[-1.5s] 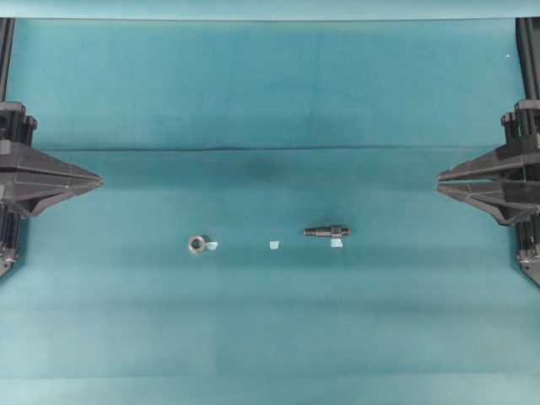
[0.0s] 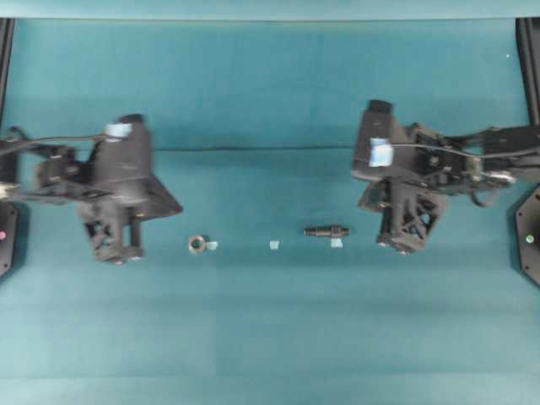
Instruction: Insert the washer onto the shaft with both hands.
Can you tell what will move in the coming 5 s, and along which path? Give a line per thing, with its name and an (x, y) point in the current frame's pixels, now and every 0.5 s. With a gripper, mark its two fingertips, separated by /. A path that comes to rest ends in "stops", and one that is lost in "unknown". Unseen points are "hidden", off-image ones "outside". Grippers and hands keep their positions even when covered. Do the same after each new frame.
robot's left gripper: (185, 209)/(185, 210) (190, 219)/(190, 219) (188, 218)/(188, 219) (189, 218)/(189, 219) (187, 196)/(187, 246) (191, 200)/(192, 248) (195, 216)/(194, 263) (200, 220)/(199, 266) (204, 222)/(204, 268) stops
robot's right gripper: (363, 204)/(363, 204) (352, 213)/(352, 213) (343, 220)/(343, 220) (338, 224)/(337, 222) (341, 255)/(337, 204) (337, 249)/(335, 200) (329, 247)/(328, 197) (339, 249)/(337, 201) (335, 252)/(337, 205) stops

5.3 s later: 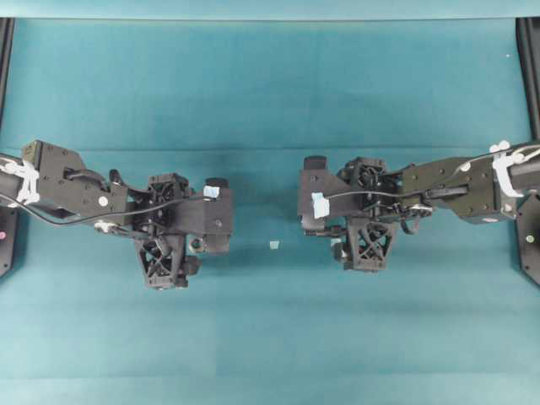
silver metal washer: (197, 245) (197, 245) (197, 245) (197, 245) (197, 245) (197, 245) (197, 245) (197, 245) hidden hidden (223, 246)
robot's left gripper: (204, 222)/(204, 267) (204, 222)/(204, 268) (204, 224)/(204, 267) (204, 238)/(204, 256) (203, 239)/(203, 257) (204, 239)/(203, 257) (203, 239)/(203, 257) (204, 239)/(204, 258) (213, 236)/(213, 255) (217, 235)/(217, 254) (230, 235)/(229, 255)
robot's right gripper: (337, 253)/(338, 207) (338, 254)/(338, 207) (338, 252)/(338, 209) (339, 239)/(339, 222) (341, 236)/(341, 225) (341, 228)/(341, 223) (342, 232)/(342, 228) (341, 233)/(341, 228) (338, 235)/(338, 230) (338, 242)/(338, 237) (335, 244)/(335, 239)

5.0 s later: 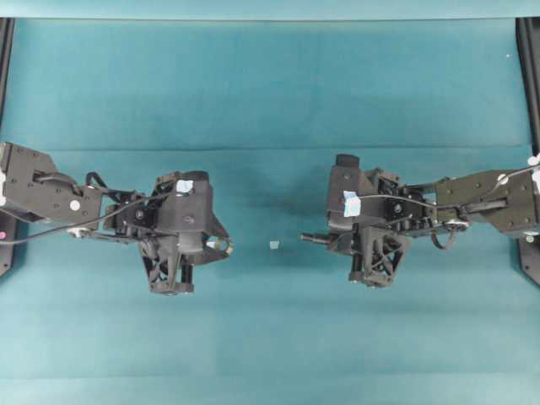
silver metal washer: (223, 246) (242, 245) (252, 251) (263, 251) (273, 251) (275, 251) (281, 252) (283, 254) (289, 255) stops
dark threaded metal shaft: (323, 240) (316, 257) (313, 258) (309, 258) (305, 257) (304, 257) (302, 257) stops
robot's left gripper: (230, 236)/(229, 255) (246, 234)/(245, 255) (257, 239)/(256, 260) (271, 241)/(271, 262) (276, 241)/(276, 261) (281, 241)/(281, 261) (283, 241)/(283, 262) (287, 243)/(288, 263) (293, 244)/(294, 264) stops
robot's right gripper: (334, 244)/(335, 240) (327, 261)/(327, 256) (324, 263)/(324, 259) (320, 263)/(320, 259) (318, 264)/(318, 259) (316, 264)/(317, 259) (313, 263)/(313, 259) (312, 263)/(312, 259) (312, 264)/(312, 260) (312, 264)/(312, 260) (308, 262)/(308, 257)

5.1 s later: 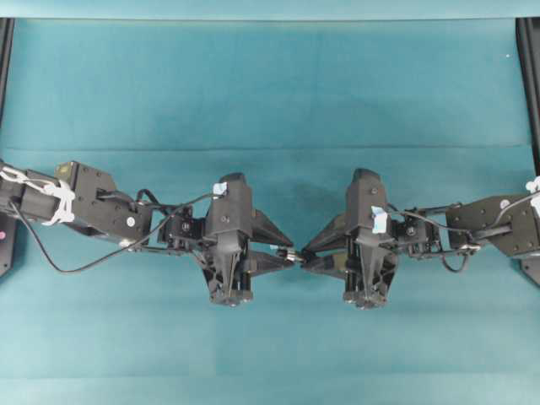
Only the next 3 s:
silver metal washer: (290, 256) (292, 256) (292, 256) (293, 264) (311, 281) (322, 283) (323, 281)
dark threaded metal shaft: (298, 256) (293, 256) (293, 256) (295, 264) (311, 281) (322, 283) (325, 281)
robot's left gripper: (293, 244)/(294, 264) (297, 246)/(298, 266) (299, 244)/(300, 264) (291, 225)/(293, 271) (237, 220)/(238, 267) (227, 221)/(227, 267) (216, 223)/(216, 268)
robot's right gripper: (308, 261)/(308, 257) (302, 261)/(302, 256) (302, 261)/(302, 256) (300, 262)/(300, 257) (321, 283)/(321, 278) (328, 305)/(327, 269) (336, 303)/(331, 251)

